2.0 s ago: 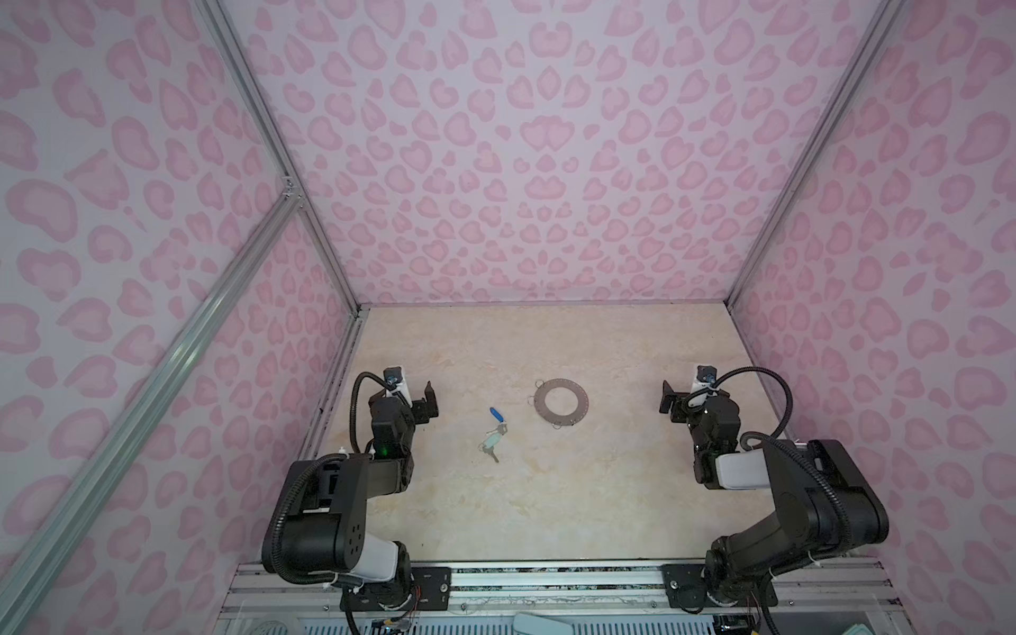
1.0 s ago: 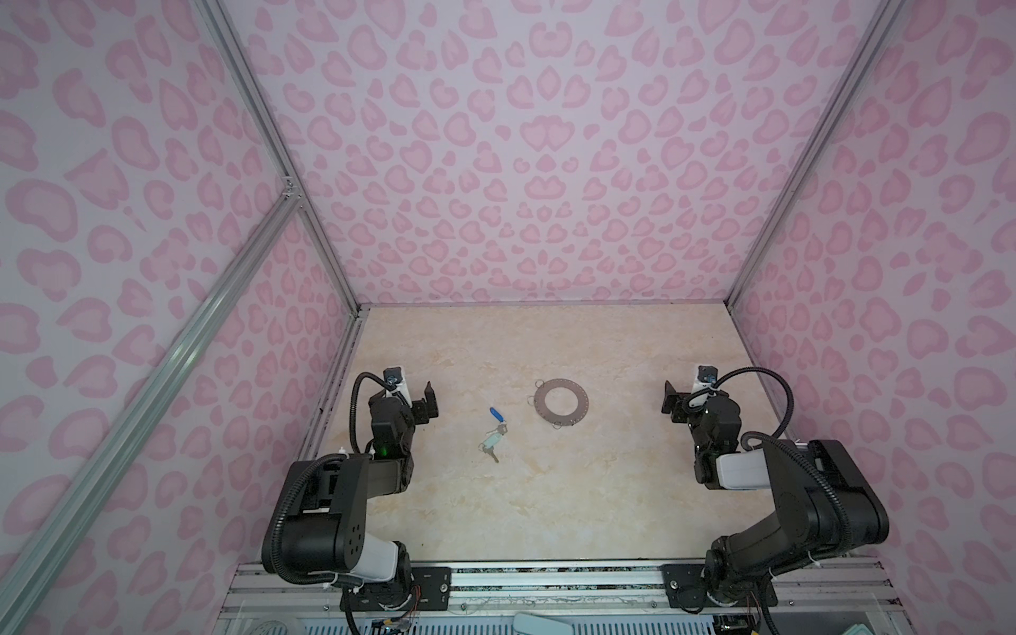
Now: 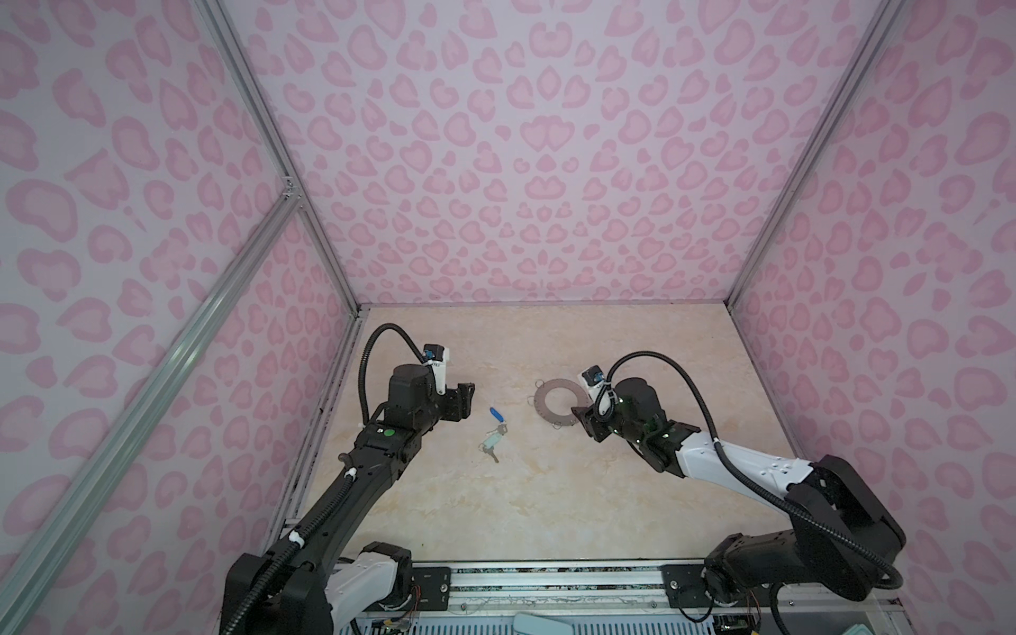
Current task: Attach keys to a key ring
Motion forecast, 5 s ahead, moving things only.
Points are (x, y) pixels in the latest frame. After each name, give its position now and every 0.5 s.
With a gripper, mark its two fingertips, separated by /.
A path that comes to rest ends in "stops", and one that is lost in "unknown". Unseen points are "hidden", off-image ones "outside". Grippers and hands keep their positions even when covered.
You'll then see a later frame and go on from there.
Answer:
large flat metal key ring: (560, 402) (560, 402) (560, 402) (560, 402) (560, 402) (560, 402) (560, 402) (559, 403) (563, 407) (558, 407) (542, 423)
robot's left gripper: (445, 383)/(472, 386) (469, 380)/(488, 381) (486, 389)/(503, 391) (494, 385)/(510, 386) (494, 382)/(508, 383) (492, 381)/(504, 383) (492, 382)/(503, 384) (492, 381)/(501, 384) (491, 382)/(499, 384) (490, 382)/(495, 385) (512, 404)/(513, 405)
robot's right gripper: (574, 409)/(590, 397) (556, 411)/(569, 402) (568, 410)/(582, 402) (558, 405)/(571, 396) (552, 376)/(561, 369) (547, 379)/(551, 375) (541, 384)/(545, 379) (540, 387)/(541, 385) (545, 392)/(545, 392) (544, 392)/(544, 391) (549, 407)/(549, 407)

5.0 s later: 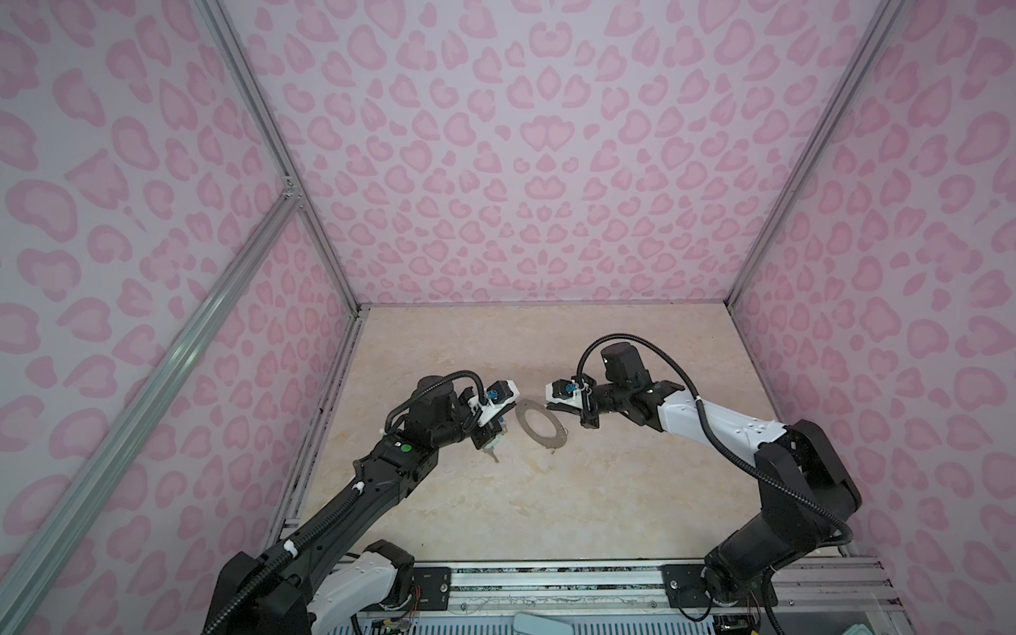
robot's left gripper: (514, 404)/(514, 405) (525, 402)/(526, 406) (528, 394)/(531, 400) (530, 396)/(533, 403) stops

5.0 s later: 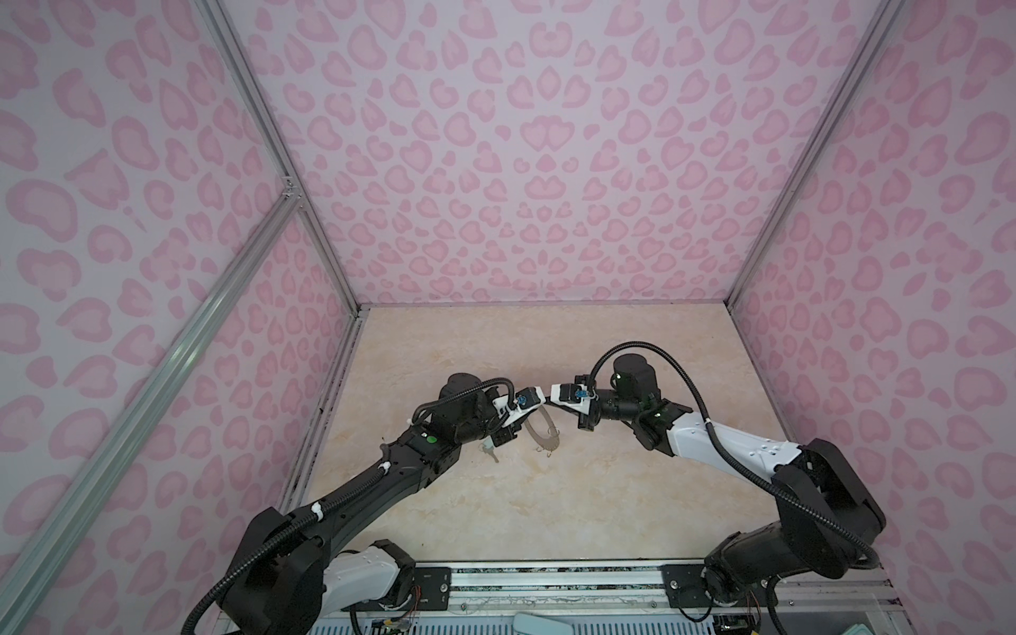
large flat metal key ring: (541, 425) (540, 408) (540, 402) (540, 421) (538, 419) (537, 419) (540, 419) (542, 425) (533, 416) stops

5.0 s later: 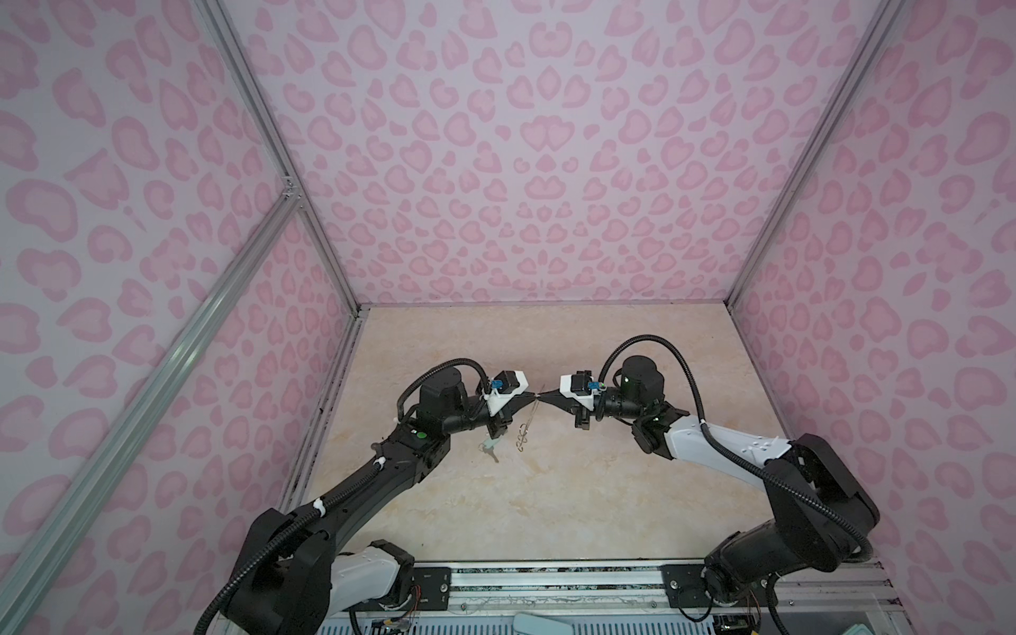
large flat metal key ring: (527, 418) (538, 418) (527, 411) (528, 419) (532, 423) (539, 412) (532, 412) (531, 412) (523, 405) (510, 400) (486, 397)
robot's left gripper: (534, 396)/(535, 398) (534, 394)/(534, 394) (532, 396)/(532, 396) (532, 400)/(532, 400) (533, 403)/(533, 404) (524, 396)/(527, 403) (528, 391)/(530, 396) (531, 393)/(532, 394) (530, 394)/(530, 394) (488, 374)/(488, 374) (450, 369)/(450, 369)
robot's right gripper: (538, 397)/(538, 397) (539, 395)/(540, 387) (537, 399)/(538, 392) (537, 397)/(537, 394) (537, 400)/(537, 400) (542, 396)/(542, 395) (537, 392)/(537, 391) (535, 392)/(535, 392) (534, 392)/(535, 390) (534, 386)/(537, 378) (508, 421)/(510, 415)

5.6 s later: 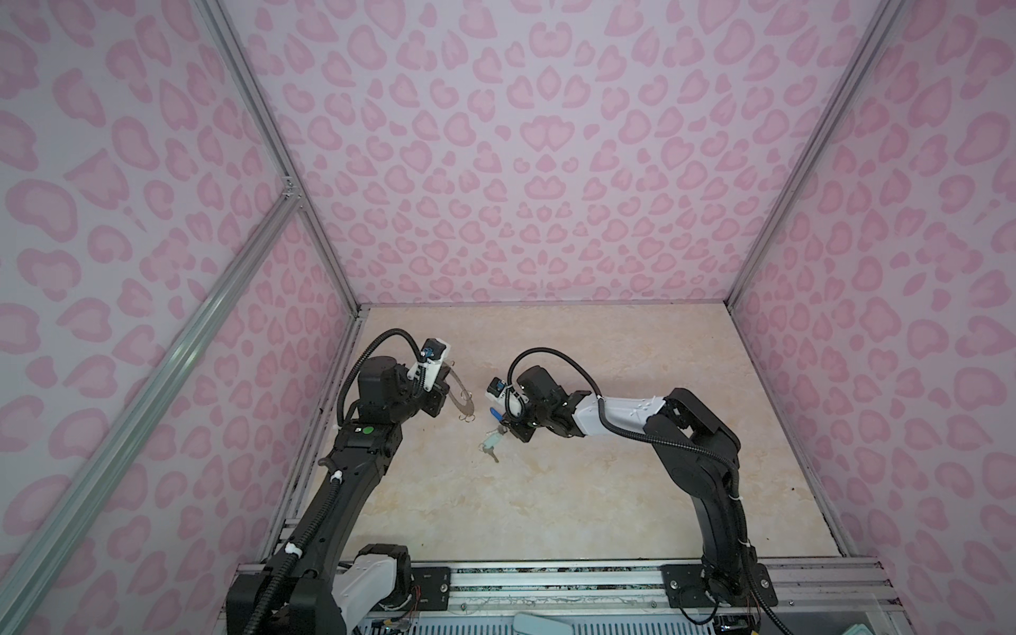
large flat metal key ring: (457, 392) (458, 388) (461, 389) (462, 391) (460, 391) (461, 391) (464, 391) (469, 392) (484, 397) (506, 413) (524, 424)
key with blue tag: (497, 422) (497, 420) (497, 419) (497, 419) (496, 419) (494, 418) (500, 423) (516, 425) (536, 416) (550, 407) (553, 409)
robot's left gripper: (448, 369)/(448, 369) (449, 371)/(449, 371) (450, 372)/(450, 372) (450, 373)/(450, 373) (450, 373)/(450, 373) (451, 374)/(451, 374) (451, 374)/(452, 374) (456, 375)/(456, 376) (475, 381)/(475, 381) (499, 394)/(499, 394) (522, 406)/(522, 406)
robot's right gripper: (501, 423)/(503, 419) (504, 425)/(506, 422) (502, 427)/(505, 423) (500, 426)/(502, 423) (499, 425)/(501, 422) (500, 423)/(500, 423) (514, 420)/(514, 420) (526, 420)/(526, 420) (537, 413)/(537, 412) (557, 397)/(557, 397) (556, 401)/(556, 401)

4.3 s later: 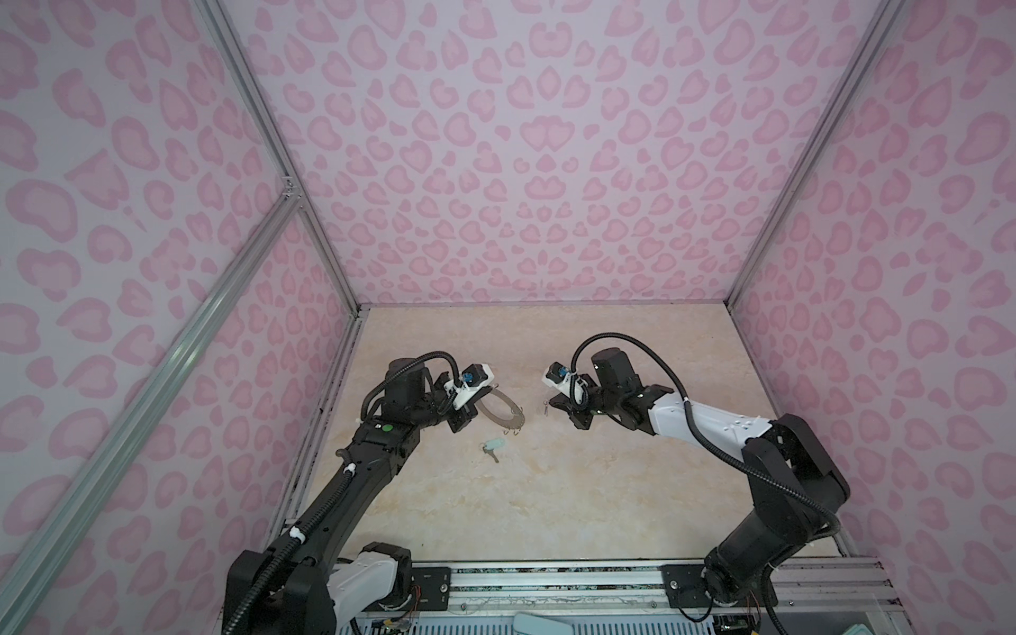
large flat metal key ring: (498, 408) (517, 419) (534, 431) stops
robot's left gripper: (490, 389)/(490, 389) (512, 401)/(512, 401) (533, 413)/(533, 413) (539, 419)/(539, 419) stops

